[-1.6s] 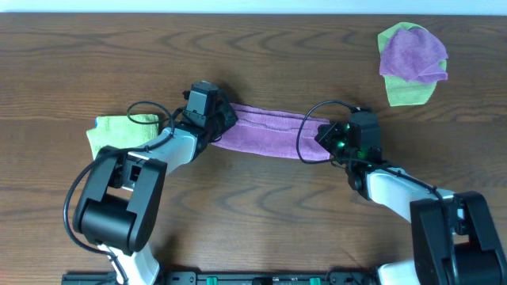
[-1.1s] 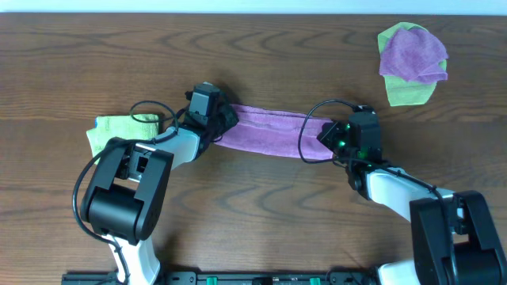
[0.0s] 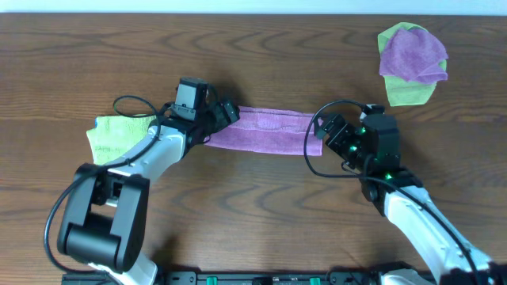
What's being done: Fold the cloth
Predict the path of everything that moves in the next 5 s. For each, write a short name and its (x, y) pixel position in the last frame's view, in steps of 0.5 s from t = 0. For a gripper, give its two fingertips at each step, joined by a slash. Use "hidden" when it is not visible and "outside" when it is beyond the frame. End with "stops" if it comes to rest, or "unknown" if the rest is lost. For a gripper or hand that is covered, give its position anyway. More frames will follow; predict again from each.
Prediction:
robot's left gripper: (210, 125)/(237, 109) (221, 121)/(221, 120) (227, 122)/(228, 121) (226, 129)/(227, 129) (226, 131)/(226, 130) (226, 131)/(226, 130) (226, 131)/(226, 130) (225, 132)/(226, 132) (227, 134)/(228, 134) (243, 140)/(243, 139) (244, 140)/(245, 140)
robot's right gripper: (316, 116)/(338, 135) (312, 132)/(331, 152) (313, 142)/(333, 167) (308, 145)/(329, 169) (297, 139)/(314, 159) (300, 135)/(315, 152) (302, 131)/(313, 143) (308, 140)/(308, 140) (309, 129)/(309, 129) (292, 131)/(292, 131) (279, 131)/(279, 131)

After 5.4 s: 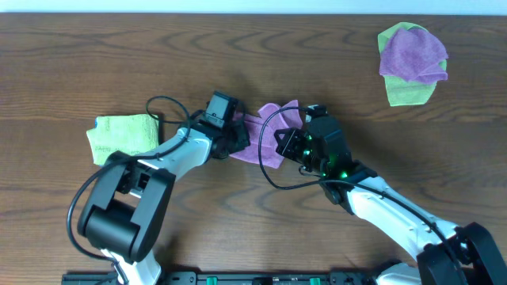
purple cloth: (266, 135) (262, 135) (254, 134) (245, 132) (244, 132) (244, 133) (246, 134) stops
robot's left gripper: (242, 139)/(243, 139) (228, 131)/(229, 131) (207, 123)/(208, 123) (196, 123)/(196, 123) (196, 123)/(196, 123) (191, 117)/(191, 117) (182, 113)/(183, 113) (182, 117)/(183, 116) (164, 118)/(194, 104) (168, 117)/(199, 103) (171, 113)/(202, 100)
robot's right gripper: (277, 133)/(277, 133) (274, 133)/(274, 133) (250, 129)/(250, 129) (235, 129)/(235, 129) (215, 124)/(238, 130) (216, 140)/(245, 148) (210, 138)/(238, 142) (249, 133)/(249, 133) (329, 159)/(333, 158) (383, 209)/(403, 208) (411, 209)/(455, 222)

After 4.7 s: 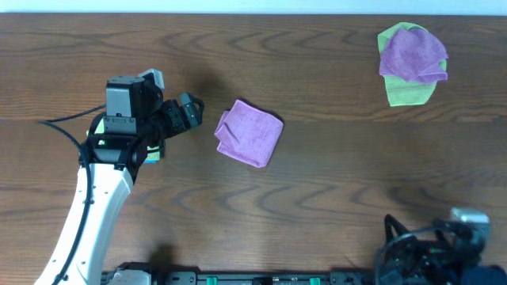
robot's left gripper: (171, 117)/(201, 103) (173, 109)/(204, 97) (194, 127)/(223, 108) (198, 168)/(218, 140) (213, 170)/(230, 145) (221, 162)/(236, 137) (226, 154)/(239, 127) (231, 151)/(239, 137) (233, 148)/(233, 147) (240, 146)/(241, 146) (225, 126)/(226, 126)
robot's right gripper: (389, 216)/(434, 220) (424, 204)/(468, 222) (428, 205)/(473, 225) stops

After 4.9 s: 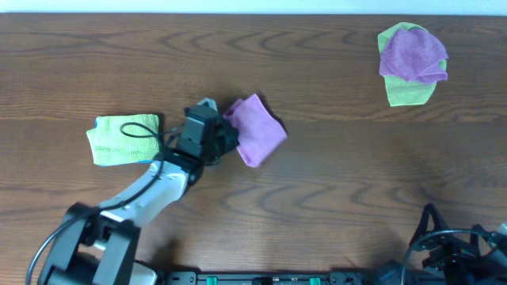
purple cloth: (255, 130) (211, 121) (172, 112) (144, 109) (139, 109) (135, 117) (131, 125) (127, 132) (123, 138) (121, 142) (121, 142)
robot's left gripper: (233, 129)/(234, 129) (194, 119)/(194, 119) (162, 113)/(163, 113) (134, 112)/(134, 112) (127, 113)/(128, 113) (119, 121)/(119, 121) (114, 136)/(115, 135) (108, 146)/(108, 145) (98, 158)/(109, 142) (94, 161)/(112, 137) (84, 145)/(114, 117)

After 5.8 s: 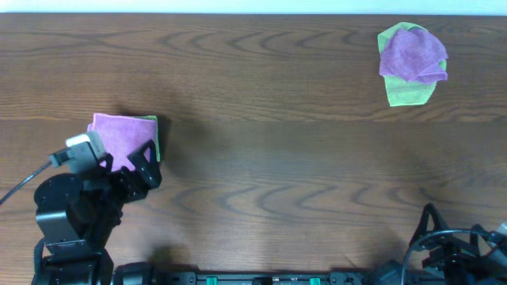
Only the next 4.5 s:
robot's left gripper: (114, 157)/(153, 145) (124, 166)/(166, 165) (129, 193)/(169, 193) (114, 203)/(154, 196) stops
robot's right gripper: (429, 204)/(474, 225) (429, 204)/(474, 225) (429, 204)/(474, 225) (429, 204)/(474, 225) (429, 204)/(474, 225) (422, 199)/(466, 223) (376, 189)/(419, 200) (362, 195)/(403, 200) stops

